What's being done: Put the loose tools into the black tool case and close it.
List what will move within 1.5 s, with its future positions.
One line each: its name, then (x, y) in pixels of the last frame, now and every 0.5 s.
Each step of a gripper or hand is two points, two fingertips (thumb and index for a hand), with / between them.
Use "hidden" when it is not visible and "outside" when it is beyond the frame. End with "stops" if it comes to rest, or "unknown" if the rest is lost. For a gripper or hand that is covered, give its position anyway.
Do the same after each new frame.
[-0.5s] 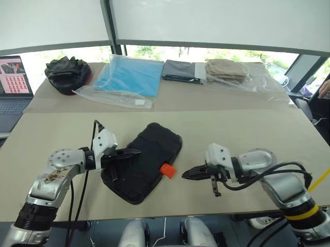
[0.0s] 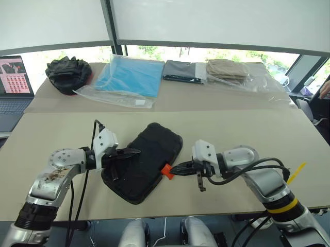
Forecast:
orange case latch: (167, 171) (162, 169) (161, 168) (159, 167)
right gripper: (170, 170)/(170, 172) (166, 171)/(166, 173) (163, 171)/(163, 173) (160, 172)/(160, 174)
human hand: (326, 95)/(320, 98) (322, 93)/(315, 96) (321, 92)/(314, 95) (320, 92)/(312, 95)

